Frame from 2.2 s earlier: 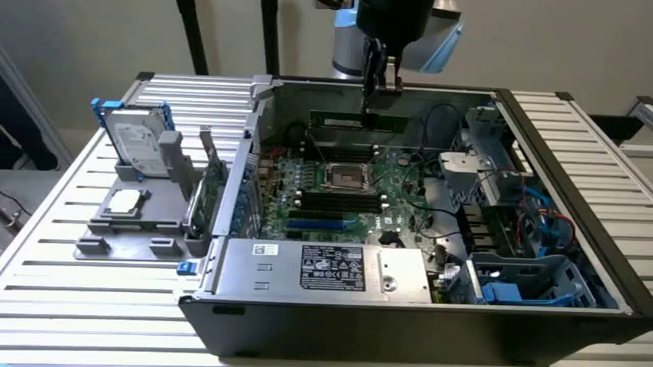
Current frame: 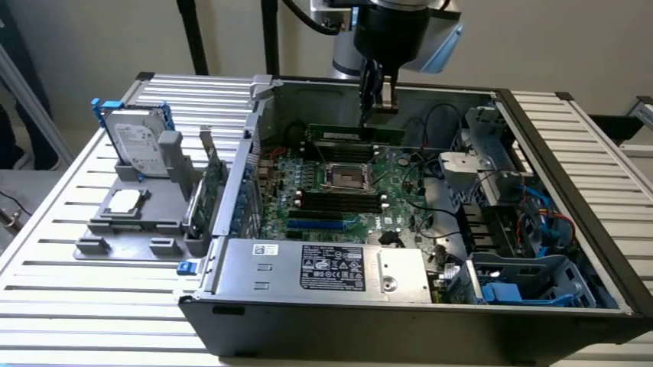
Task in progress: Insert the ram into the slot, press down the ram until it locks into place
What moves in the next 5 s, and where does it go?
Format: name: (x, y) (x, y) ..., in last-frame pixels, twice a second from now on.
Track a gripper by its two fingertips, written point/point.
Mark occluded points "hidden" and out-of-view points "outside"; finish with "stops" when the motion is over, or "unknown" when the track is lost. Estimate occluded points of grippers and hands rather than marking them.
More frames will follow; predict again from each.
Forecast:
green RAM stick: (356, 135) (355, 140) (354, 146) (353, 152) (351, 158) (348, 163) (345, 168) (344, 173) (344, 177) (342, 182) (342, 186)
gripper: (368, 125)/(368, 126) (367, 130)/(367, 131) (366, 135)/(366, 136) (365, 140)/(365, 142) (363, 146)/(363, 148) (359, 151)/(359, 153) (355, 155)/(355, 157) (354, 160)/(354, 161) (353, 164)/(353, 165) (352, 168)/(352, 169) (351, 172)/(351, 173)

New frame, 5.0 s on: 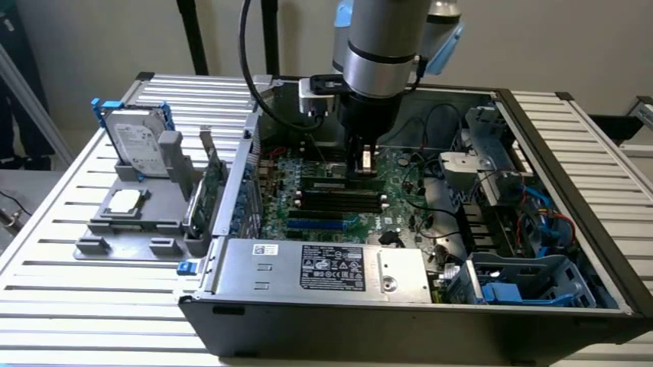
green RAM stick: (342, 186) (341, 189) (341, 192) (341, 195) stops
gripper: (351, 172)/(351, 173) (351, 176)/(351, 177) (350, 180)/(350, 181) (349, 182)/(350, 184) (349, 182)/(349, 184) (350, 183)/(350, 185) stops

